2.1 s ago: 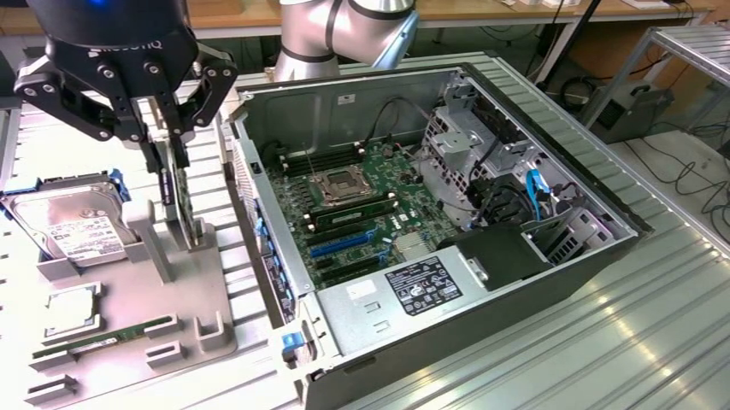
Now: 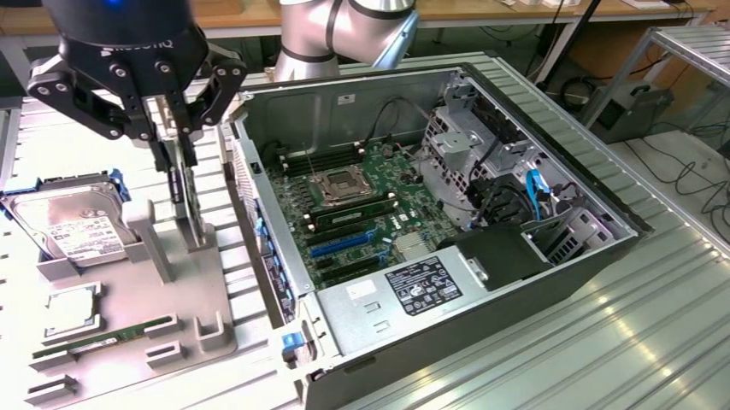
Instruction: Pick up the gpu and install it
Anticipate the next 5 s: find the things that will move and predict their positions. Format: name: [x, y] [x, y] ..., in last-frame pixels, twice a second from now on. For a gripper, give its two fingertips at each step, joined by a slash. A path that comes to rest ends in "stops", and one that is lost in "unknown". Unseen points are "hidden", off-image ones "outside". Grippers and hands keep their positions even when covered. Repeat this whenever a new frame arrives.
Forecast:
graphics card: [182, 183] [184, 183] [186, 183] [187, 182] [188, 182] [189, 181] [191, 181] [192, 181] [194, 180] stops
gripper: [189, 157]/[168, 160] [190, 157]/[170, 160] [192, 156]/[172, 160] [193, 156]/[173, 159] [194, 156]/[174, 159] [196, 156]/[177, 159] [197, 156]/[178, 159] [199, 155]/[179, 159] [201, 155]/[181, 158] stops

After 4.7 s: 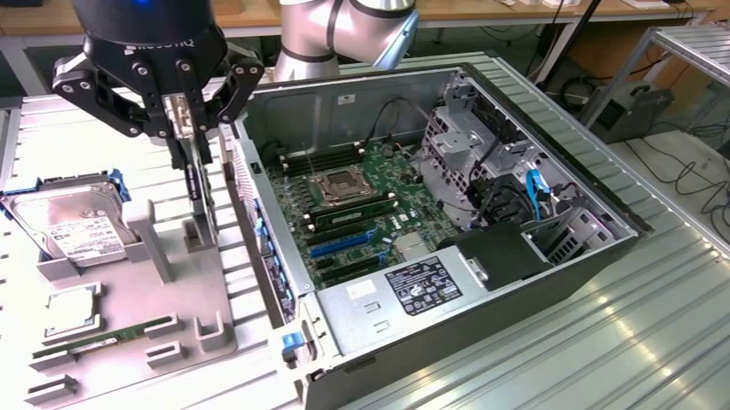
graphics card: [196, 179] [200, 178] [203, 178] [207, 177] [210, 177] [214, 176] [218, 174] [223, 174] [228, 173] [232, 172] [235, 172]
gripper: [204, 155]/[184, 158] [207, 154]/[187, 158] [210, 154]/[190, 157] [213, 154]/[193, 157] [217, 153]/[197, 156] [221, 153]/[202, 156] [226, 152]/[207, 155] [230, 151]/[211, 154] [234, 150]/[215, 153] [238, 149]/[220, 153] [241, 149]/[223, 152]

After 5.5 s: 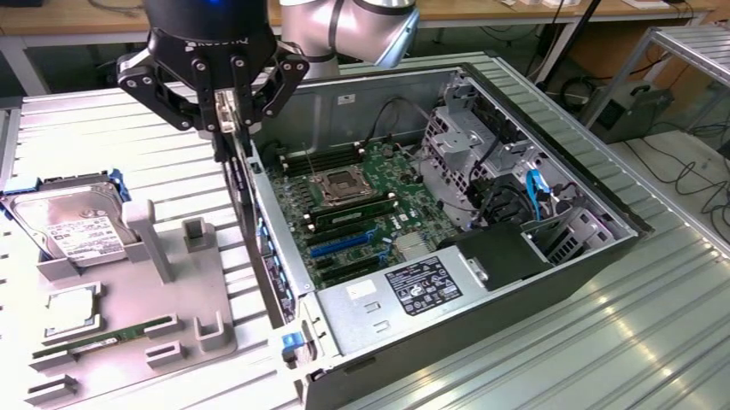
graphics card: [238, 171] [241, 170] [245, 169] [250, 169] [254, 168] [259, 167] [263, 166] [268, 165] [271, 164] [275, 164] [278, 164]
gripper: [244, 148]/[226, 152] [247, 148]/[229, 151] [251, 147]/[233, 150] [255, 147]/[237, 150] [259, 146]/[241, 149] [264, 145]/[246, 148] [268, 145]/[251, 148] [272, 144]/[255, 147] [275, 144]/[258, 147] [279, 143]/[262, 146] [282, 143]/[265, 146]

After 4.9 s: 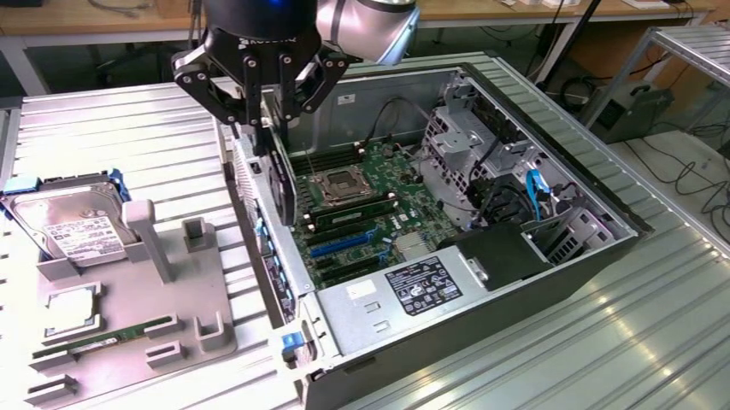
graphics card: [277, 164] [281, 163] [286, 162] [291, 162] [293, 162] [297, 162] [301, 163] [302, 165] [304, 167] [308, 169] [311, 170]
gripper: [281, 143]/[265, 146] [285, 142]/[268, 145] [290, 142]/[273, 145] [293, 141]/[277, 144] [297, 141]/[281, 144] [301, 142]/[285, 144] [303, 143]/[286, 146] [304, 145]/[288, 147] [306, 147]/[290, 150] [308, 149]/[293, 152] [313, 150]/[298, 153]

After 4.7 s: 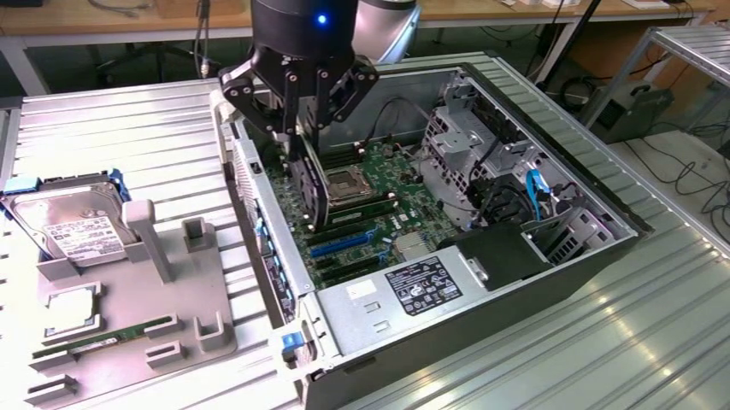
graphics card: [309, 170] [313, 170] [316, 170] [319, 170] [323, 169] [326, 169] [329, 169] [333, 169] [336, 168] [340, 168] [344, 167]
gripper: [310, 150]/[295, 152] [315, 150]/[300, 153] [318, 151]/[303, 153] [321, 151]/[306, 154] [324, 151]/[309, 154] [327, 151]/[312, 154] [330, 151]/[315, 154] [334, 151]/[319, 154] [337, 151]/[323, 154] [341, 151]/[327, 154] [345, 151]/[331, 154]

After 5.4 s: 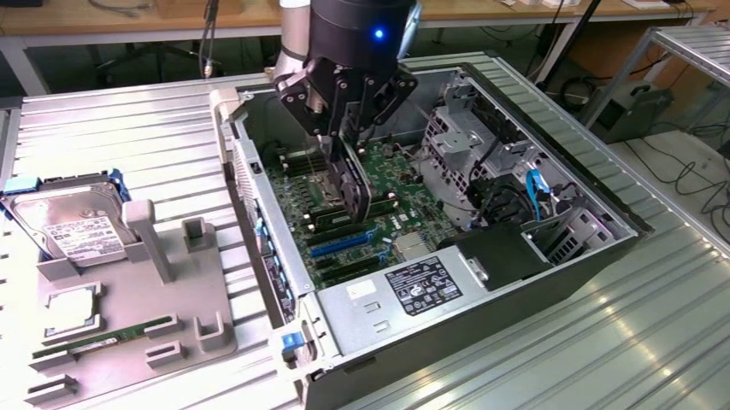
graphics card: [348, 167] [352, 167] [358, 166] [370, 164] [386, 161] [401, 159] stops
gripper: [348, 151]/[334, 153] [352, 151]/[338, 153] [355, 150]/[342, 153] [369, 149]/[356, 152] [396, 146]/[383, 149] [404, 146]/[392, 149] stops

